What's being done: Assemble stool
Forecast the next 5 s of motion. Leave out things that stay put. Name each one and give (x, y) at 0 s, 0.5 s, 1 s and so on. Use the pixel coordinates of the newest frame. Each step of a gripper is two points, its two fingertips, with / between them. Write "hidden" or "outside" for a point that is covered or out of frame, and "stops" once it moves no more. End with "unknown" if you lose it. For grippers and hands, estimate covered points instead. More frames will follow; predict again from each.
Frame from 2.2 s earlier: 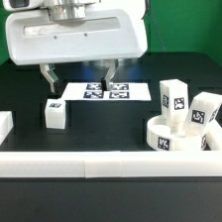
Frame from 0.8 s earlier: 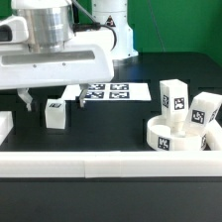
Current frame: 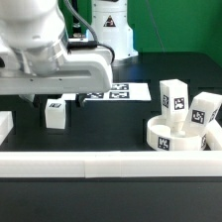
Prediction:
white stool leg: (55, 113) (55, 113) (55, 113) (59, 112) (76, 104) (89, 97) (101, 90) (109, 85) (121, 82) (142, 81) (158, 85)
gripper: (39, 106)/(75, 106) (40, 109)/(75, 109) (41, 115)/(75, 115) (46, 114)/(68, 114) (60, 108)/(77, 107) (90, 85)/(109, 86) (93, 88)/(112, 88) (100, 80)/(120, 79) (116, 70)/(137, 69) (121, 71)/(143, 71) (142, 71)/(164, 71)

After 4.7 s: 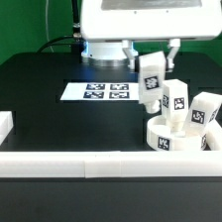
white stool leg: (152, 82) (163, 88) (174, 94) (172, 93) (170, 94) (167, 97) (166, 99) (165, 102) (165, 104) (164, 106) (164, 108)
gripper: (143, 71)/(165, 71) (154, 75)/(175, 75) (165, 81)/(185, 82) (162, 81)/(182, 82) (161, 81)/(180, 83) (158, 83)/(177, 85) (160, 85)/(179, 87) (158, 88)/(176, 90) (158, 91)/(176, 93) (156, 96)/(174, 97) (152, 97)/(177, 99)

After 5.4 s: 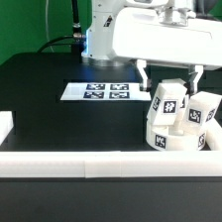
white stool leg: (166, 108) (166, 108) (166, 108) (166, 108) (166, 108) (166, 108) (166, 108) (166, 108) (162, 108) (158, 108) (154, 108)
round white stool seat: (176, 134) (176, 134) (176, 134) (176, 134) (176, 134) (176, 134) (176, 134) (176, 134) (173, 135) (170, 136) (166, 137)
white stool leg: (176, 102) (176, 102) (176, 102) (176, 102) (176, 102) (176, 102) (176, 102) (176, 102) (174, 102) (172, 103) (169, 103)
white stool leg: (200, 114) (200, 114) (200, 114) (200, 114) (200, 114) (200, 114) (200, 114) (200, 114) (197, 115) (192, 116) (188, 117)
gripper: (151, 89)/(187, 92) (149, 67)/(187, 70) (156, 69)/(194, 68) (154, 71)/(190, 68) (154, 78)/(171, 68) (164, 80)/(165, 69) (171, 91)/(155, 77) (171, 99)/(156, 84) (166, 97)/(158, 88) (149, 96)/(151, 89) (147, 94)/(157, 90)

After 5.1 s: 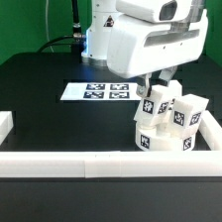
white stool leg: (153, 108) (150, 109) (151, 109) (153, 109) (156, 110) stops
round white stool seat: (165, 137) (163, 136) (166, 137) (170, 138) (176, 138) (178, 139) stops
white stool leg: (169, 103) (167, 104) (172, 104) (178, 105) (185, 106) (189, 106) (190, 106) stops
white stool leg: (187, 117) (184, 117) (187, 118) (190, 120) (193, 121) (195, 122) stops
gripper: (146, 94)/(158, 90) (140, 93)/(159, 92) (144, 93)/(165, 94) (148, 92)/(168, 96) (155, 93)/(170, 98) (162, 92)/(172, 99) (170, 93)/(168, 99) (170, 95)/(160, 99) (174, 93)/(160, 98) (182, 73)/(173, 81) (171, 76)/(186, 82)

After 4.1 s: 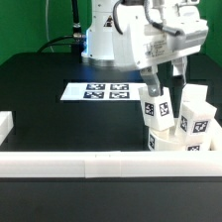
gripper: (177, 88)/(159, 96) (180, 74)/(175, 81) (169, 77)/(189, 81) (159, 78)/(191, 79) (154, 82)/(198, 79) (148, 86)/(190, 80) (143, 91)/(177, 85) (139, 96)/(170, 89) (143, 99)/(168, 93) (146, 97)/(164, 94) (149, 96)/(170, 96)

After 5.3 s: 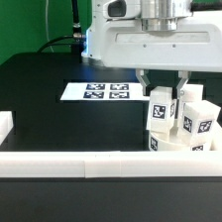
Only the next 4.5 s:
round white stool seat: (180, 139) (180, 139) (180, 139) (178, 139) (176, 139) (176, 140) stops
white stool leg: (190, 106) (190, 107) (191, 107) (194, 108) (196, 109) (198, 110) (200, 112) (201, 113) stops
white stool leg: (198, 123) (197, 123) (195, 123) (186, 124) (178, 124) (177, 126) (176, 128) stops
gripper: (154, 96)/(174, 97) (156, 95)/(173, 98) (161, 95)/(170, 99) (163, 95)/(166, 99) (165, 95)/(156, 99) (169, 96)/(155, 100) (184, 76)/(160, 85) (174, 76)/(171, 82) (168, 76)/(189, 79) (157, 79)/(192, 79)

